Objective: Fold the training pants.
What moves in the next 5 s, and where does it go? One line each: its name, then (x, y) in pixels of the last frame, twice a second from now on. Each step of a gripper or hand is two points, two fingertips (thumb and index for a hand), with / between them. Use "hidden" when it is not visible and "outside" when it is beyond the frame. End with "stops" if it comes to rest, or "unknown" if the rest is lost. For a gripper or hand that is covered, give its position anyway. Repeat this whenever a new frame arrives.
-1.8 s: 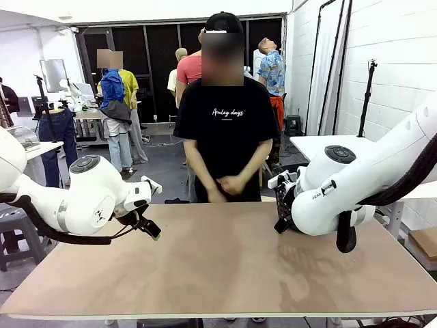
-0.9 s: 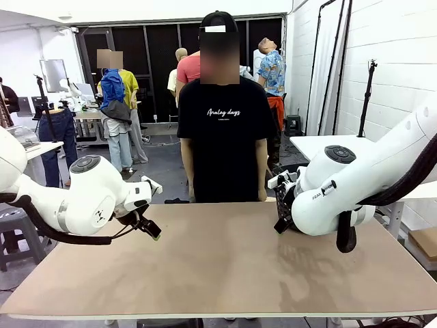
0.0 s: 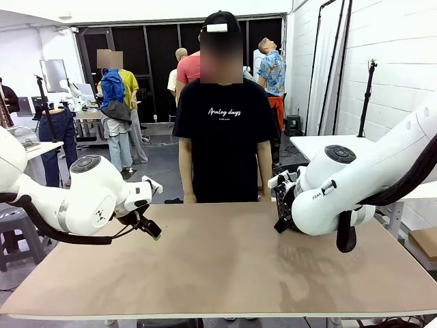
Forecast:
gray training pants: (307, 195) (307, 195) (307, 195) (307, 195) (307, 195) (307, 195) (308, 197) (308, 198) (308, 198) (308, 182) (285, 114)
hand on the left: (196, 204)/(193, 213) (196, 204)/(193, 213) (197, 204)/(194, 213) (224, 184)/(220, 191) (251, 163)/(245, 169) (277, 142)/(271, 146) (291, 161)/(286, 167) (305, 181)/(301, 188) (315, 186)/(310, 193) (310, 156)/(305, 166) (269, 88)/(269, 100)
robot's left gripper: (158, 238)/(139, 227) (156, 217)/(137, 206) (149, 189)/(129, 177) stops
robot's right gripper: (297, 220)/(278, 233) (302, 196)/(283, 209) (315, 170)/(296, 184) stops

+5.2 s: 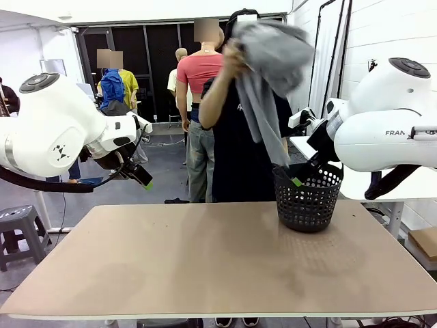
gray training pants: (270, 74) (201, 126) (206, 148) (211, 170) (218, 183) (225, 180) (231, 178) (232, 180) (229, 190) (223, 190) (215, 176)
hand on the left: (244, 53)/(247, 65) (194, 83)/(190, 92) (205, 98)/(202, 106) (216, 112)/(214, 120) (220, 122)/(220, 131) (210, 131)/(212, 141) (195, 130)/(194, 142) (197, 131)/(195, 143) (196, 152)/(195, 161) (186, 154)/(185, 162) (171, 124)/(171, 133)
hand on the right: outside (260, 163)/(259, 176) (248, 152)/(246, 162) (235, 141)/(234, 147) (230, 147)/(226, 156) (252, 139)/(249, 151) (273, 130)/(274, 139) (273, 138)/(270, 149) (263, 156)/(263, 165) (256, 156)/(256, 165) (252, 122)/(249, 134)

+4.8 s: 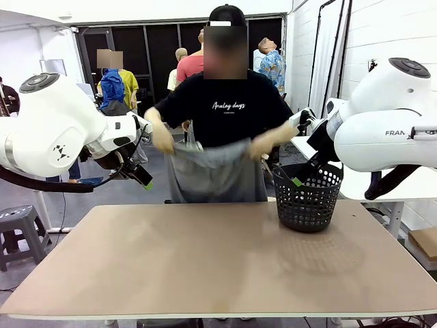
gray training pants: (216, 184) (212, 163) (210, 143) (210, 157) (223, 159) (223, 161) (223, 160) (223, 158) (223, 156) (222, 153) (219, 149)
hand on the left: (173, 144)/(172, 152) (168, 94)/(170, 105) (151, 72)/(154, 85) (167, 61)/(162, 70) (199, 72)/(205, 78) (214, 78)/(208, 84) (216, 79)/(210, 83) (214, 81)/(210, 89) (212, 83)/(209, 94) (212, 81)/(209, 95) (214, 70)/(214, 81)
hand on the right: (251, 145)/(249, 155) (253, 88)/(248, 102) (249, 72)/(241, 81) (232, 71)/(227, 82) (231, 80)/(221, 94) (226, 85)/(216, 94) (229, 81)/(220, 91) (229, 85)/(224, 94) (229, 89)/(227, 97) (230, 107)/(230, 115) (236, 168)/(231, 178)

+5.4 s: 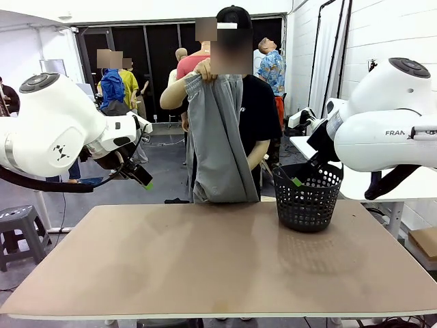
gray training pants: (219, 148) (217, 148) (220, 150) (219, 150) (222, 150) (224, 149) (222, 152) (218, 155) (216, 154) (219, 166) (224, 170)
hand on the left: (215, 68)/(215, 79) (215, 69)/(214, 80) (222, 75)/(221, 85) (217, 78)/(214, 88) (211, 77)/(208, 90) (205, 77)/(202, 92) (208, 82)/(206, 96) (217, 88)/(215, 101) (224, 90)/(223, 104) (238, 108)/(225, 133) (251, 116)/(232, 143)
hand on the right: (236, 169)/(230, 179) (245, 151)/(241, 161) (241, 104)/(236, 113) (229, 83)/(223, 93) (233, 81)/(228, 91) (237, 80)/(232, 89) (233, 84)/(228, 92) (234, 104)/(232, 112) (270, 175)/(276, 183) outside outside

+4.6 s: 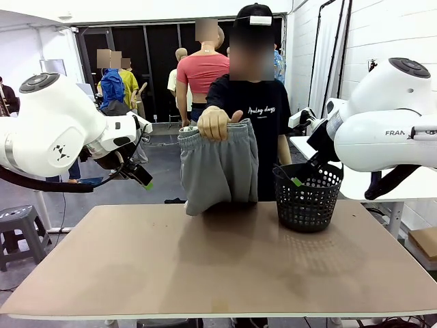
gray training pants: (219, 168) (225, 170) (227, 172) (226, 173) (228, 173) (228, 173) (229, 174) (231, 176) stops
hand on the left: (241, 112)/(225, 139) (253, 117)/(234, 143) (257, 118)/(238, 144) (255, 122)/(236, 148) (260, 121)/(240, 148) (260, 122)/(241, 148) (258, 122)/(242, 150) (247, 136)/(244, 150) (248, 137)/(247, 152) (247, 135)/(246, 149) (250, 135)/(249, 149)
robot's left gripper: (149, 187)/(129, 175) (149, 187)/(129, 175) (149, 187)/(129, 175) (142, 186)/(127, 170) (139, 194)/(139, 172) (142, 200)/(146, 178) (146, 201)/(151, 179) (160, 204)/(166, 183) (175, 196)/(179, 174) (187, 193)/(189, 171) (197, 187)/(197, 167)
robot's right gripper: (315, 168)/(296, 183) (315, 168)/(296, 183) (315, 168)/(296, 183) (313, 168)/(300, 187) (316, 168)/(316, 190) (318, 173)/(321, 195) (314, 170)/(316, 192) (298, 177)/(300, 199) (290, 174)/(292, 195) (277, 166)/(278, 187) (268, 169)/(271, 189)

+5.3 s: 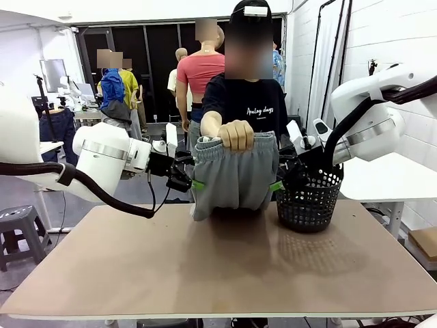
hand on the left: (252, 135)/(251, 148) (252, 133)/(250, 147) (252, 133)/(250, 147) (252, 134)/(250, 148) (252, 134)/(250, 148) (253, 134)/(251, 149) (254, 132)/(252, 147) (252, 132)/(250, 145) (240, 135)/(237, 146) (231, 137)/(227, 147) outside
robot's left gripper: (204, 186)/(205, 165) (206, 187)/(209, 166) (208, 184)/(210, 164) (213, 179)/(215, 160) (216, 180)/(219, 161) (220, 172)/(221, 162) (222, 166)/(223, 164) stops
robot's right gripper: (265, 168)/(269, 187) (259, 166)/(264, 187) (254, 160)/(261, 181) (252, 158)/(259, 178) (248, 157)/(254, 176) (247, 159)/(251, 169) (249, 163)/(249, 164) stops

